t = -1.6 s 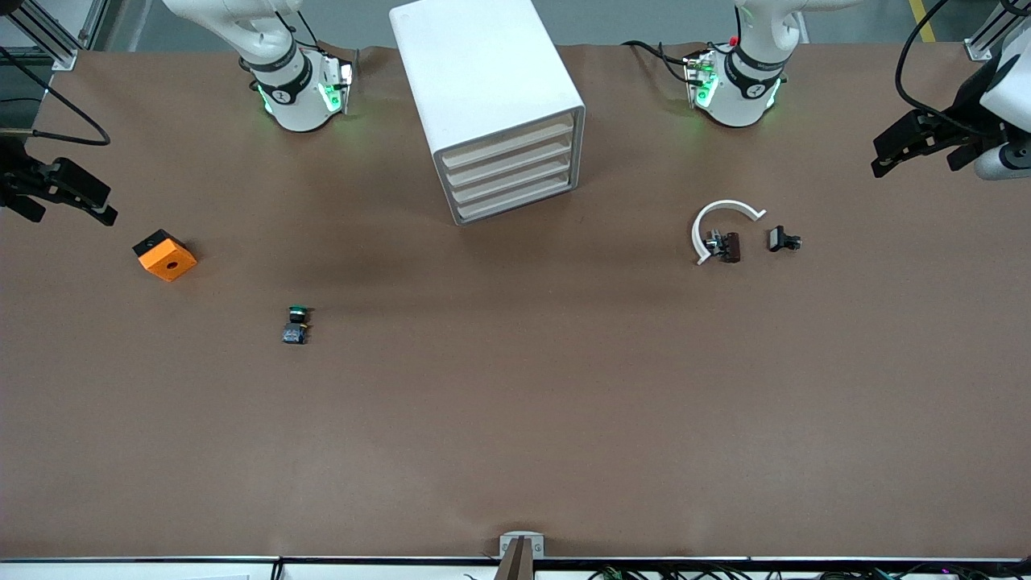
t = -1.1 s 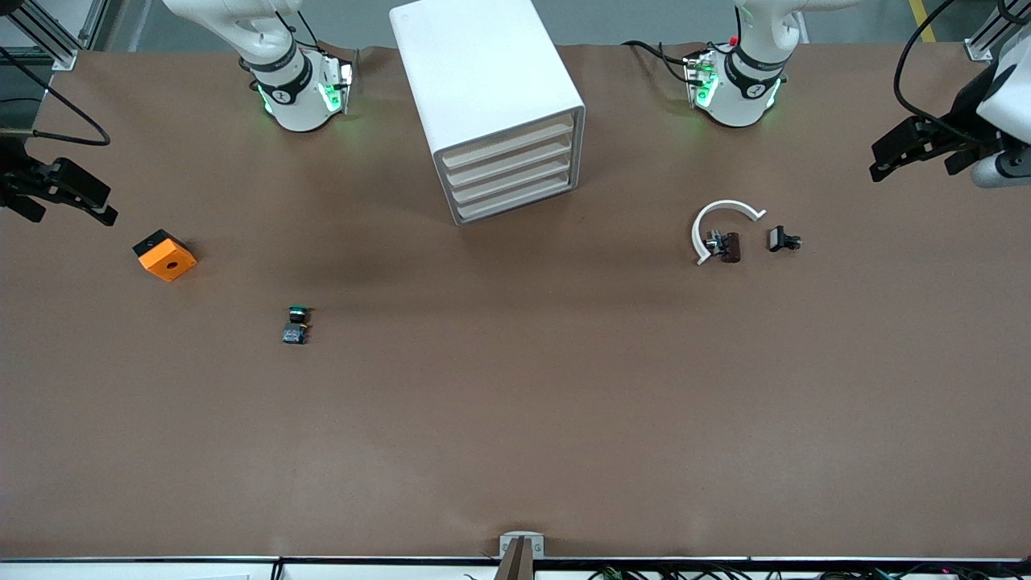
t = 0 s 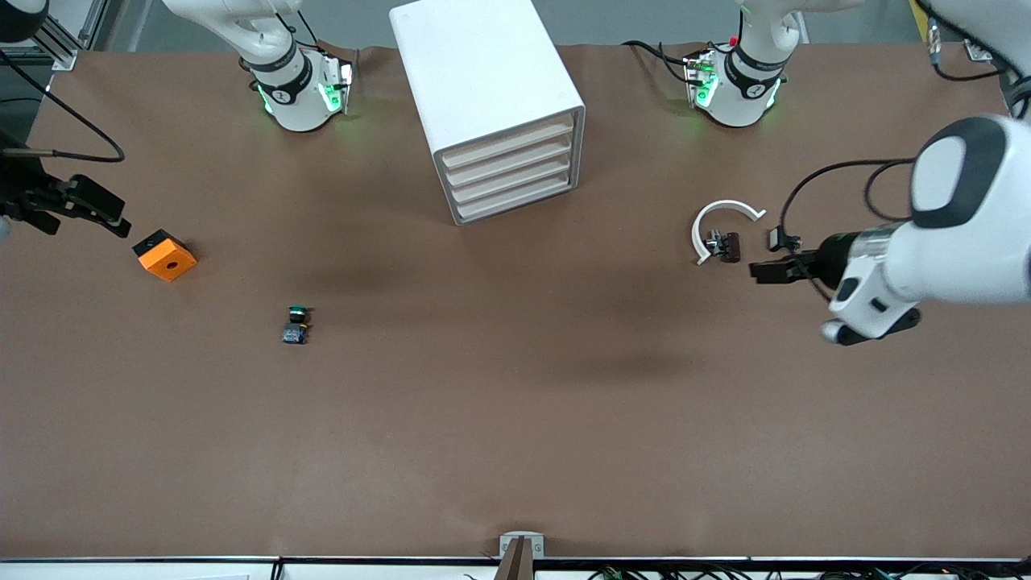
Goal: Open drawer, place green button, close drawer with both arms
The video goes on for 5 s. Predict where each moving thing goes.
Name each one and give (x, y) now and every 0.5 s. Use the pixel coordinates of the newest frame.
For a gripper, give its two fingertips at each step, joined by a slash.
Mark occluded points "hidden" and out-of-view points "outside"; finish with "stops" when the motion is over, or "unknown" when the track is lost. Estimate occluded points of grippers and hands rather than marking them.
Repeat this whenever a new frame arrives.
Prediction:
green push button: (296, 325) (296, 325) (296, 325) (296, 325) (296, 325) (296, 325) (296, 325) (296, 325) (292, 324) (324, 301) (369, 271)
white drawer: (501, 143) (501, 143) (501, 143) (501, 143) (501, 143) (501, 143) (501, 143) (501, 143) (501, 143) (507, 160) (515, 183)
robot's left gripper: (753, 270)/(802, 257) (701, 287)/(745, 262) (670, 287)/(700, 247) (635, 278)/(650, 235) (594, 250)/(606, 209) (560, 229)/(562, 196) (536, 203)/(534, 181) (529, 190)/(527, 173) (518, 165)/(517, 158) (528, 189)/(528, 187) (544, 225)/(544, 223)
robot's right gripper: (59, 229)/(125, 232) (119, 265)/(177, 267) (184, 308)/(235, 307) (233, 331)/(279, 330) (262, 339)/(305, 337) (267, 336)/(310, 334) (274, 335)/(307, 334) (281, 335)/(300, 334) (279, 337)/(298, 337) (264, 318)/(284, 319) (323, 272)/(343, 280)

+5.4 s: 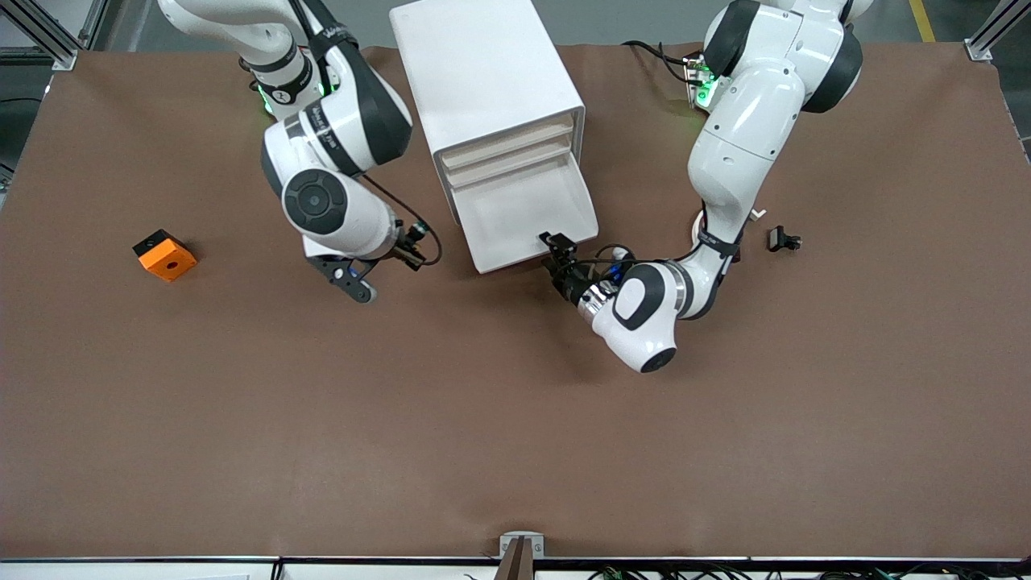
green push button: (409, 243) (474, 222) (510, 224) (517, 227) (519, 227) (519, 227) (519, 227) (519, 227) (519, 227) (516, 222) (507, 195)
white drawer: (522, 203) (522, 203) (522, 203) (522, 203) (522, 203) (522, 203) (522, 203) (522, 203) (522, 203) (519, 198) (510, 171)
robot's left gripper: (545, 257)/(543, 235) (589, 320)/(586, 282) (665, 356)/(665, 309) (719, 344)/(737, 295) (720, 330)/(757, 297) (691, 331)/(728, 302) (661, 319)/(705, 304) (616, 315)/(659, 307) (566, 288)/(608, 284) (538, 257)/(578, 252) (521, 230)/(561, 225)
robot's right gripper: (396, 241)/(412, 253) (462, 220)/(474, 236) (496, 217)/(506, 233) (504, 222)/(514, 237) (508, 222)/(518, 237) (495, 202)/(519, 237) (384, 172)/(420, 213) (232, 188)/(286, 210) (131, 206)/(185, 210) (116, 200)/(171, 201) (86, 191)/(146, 193)

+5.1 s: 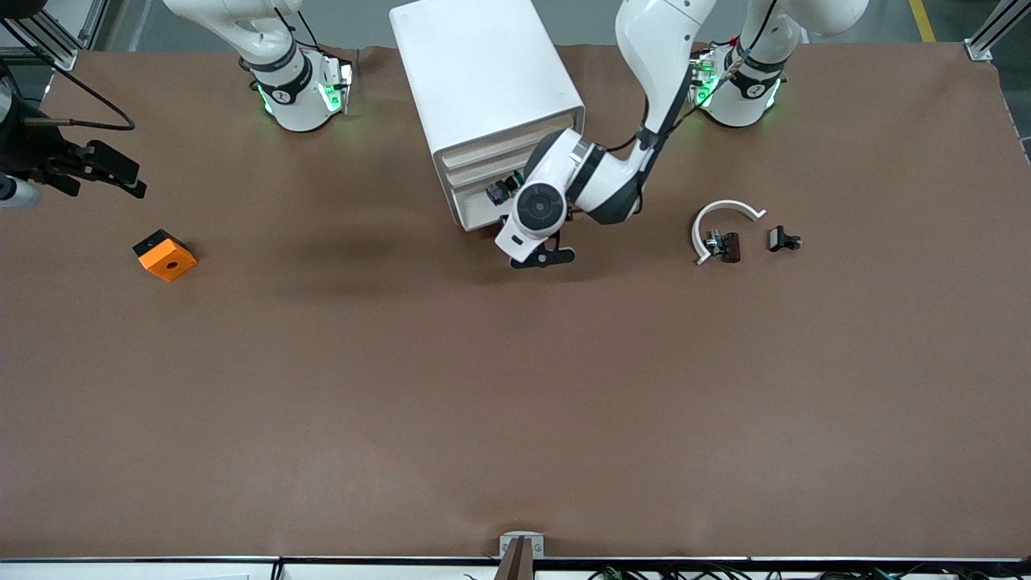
robot's left gripper: (515, 221)/(555, 216) (502, 201)/(541, 194) (499, 202)/(538, 195) (500, 207)/(538, 199) (554, 289)/(595, 275) (625, 336)/(668, 314) (721, 339)/(767, 313) (814, 306)/(869, 285) (867, 267)/(927, 247) (897, 242)/(966, 228) (904, 220)/(978, 210)

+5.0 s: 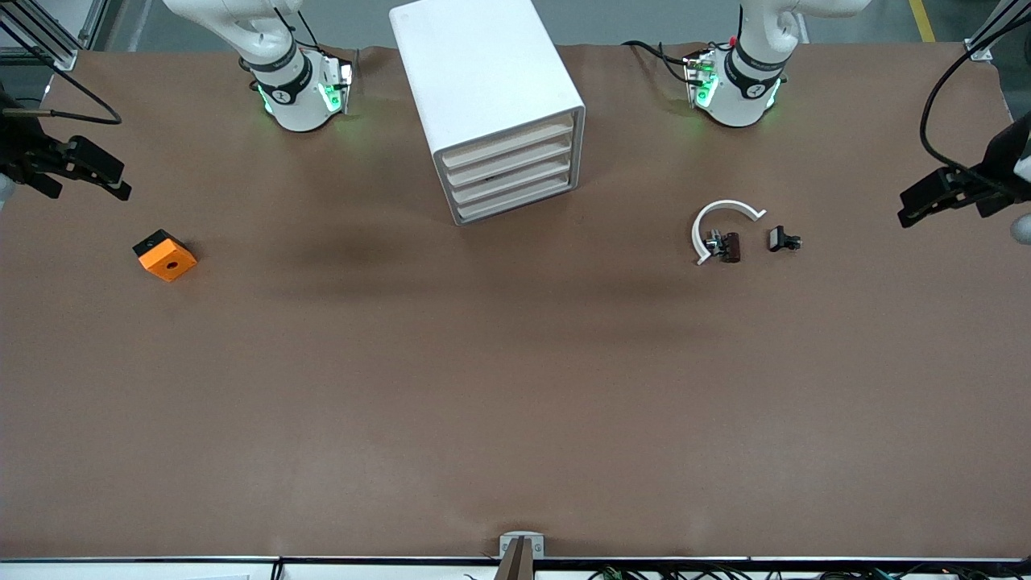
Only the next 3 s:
robot's left gripper: (903, 221)/(977, 211) (878, 197)/(952, 192) (882, 176)/(955, 172) (899, 170)/(972, 165) (867, 184)/(939, 183) (879, 175)/(950, 171) (863, 163)/(935, 161)

